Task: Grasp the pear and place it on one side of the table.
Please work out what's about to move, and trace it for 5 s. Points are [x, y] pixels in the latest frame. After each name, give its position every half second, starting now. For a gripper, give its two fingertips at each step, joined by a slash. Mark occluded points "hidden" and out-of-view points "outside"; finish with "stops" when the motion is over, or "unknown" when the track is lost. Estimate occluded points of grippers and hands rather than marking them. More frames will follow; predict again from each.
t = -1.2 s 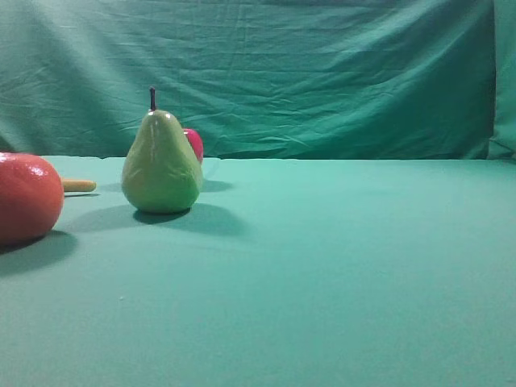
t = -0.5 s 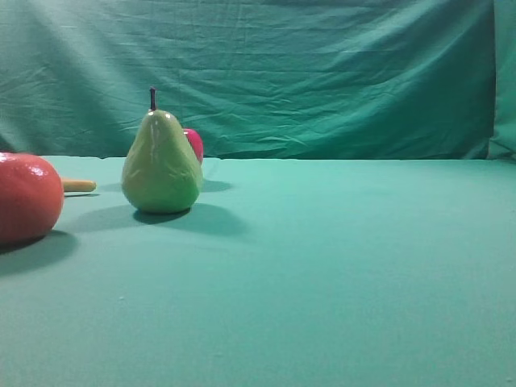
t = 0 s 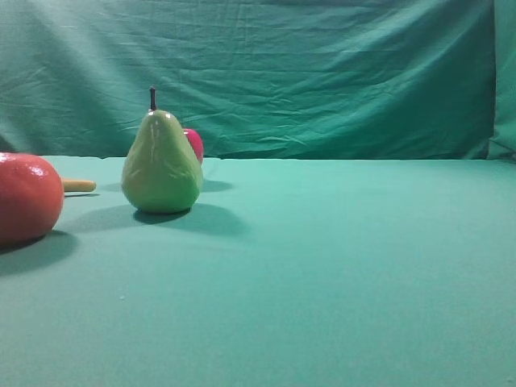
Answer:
green pear: [162, 165] [162, 165] [162, 165] [162, 165] [162, 165] [164, 165] [214, 146] [328, 99] [455, 81] [507, 157] [508, 180]
black robot gripper: outside outside outside outside [180, 86]/[233, 85] [102, 137]/[204, 128] [171, 155]/[255, 141] [286, 108]/[370, 93] [421, 86]/[486, 72] [486, 158]/[514, 148] [489, 138]/[514, 129]

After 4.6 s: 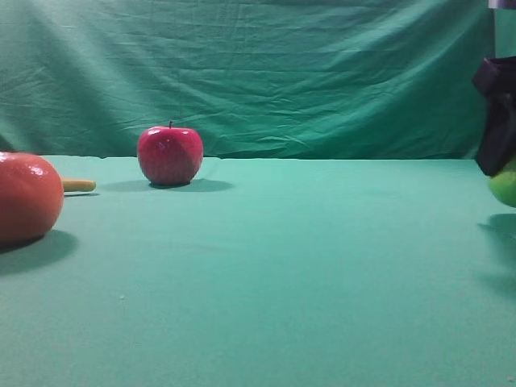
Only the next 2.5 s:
black robot gripper: [489, 175]/[514, 165] [489, 126]/[514, 117] outside outside outside outside

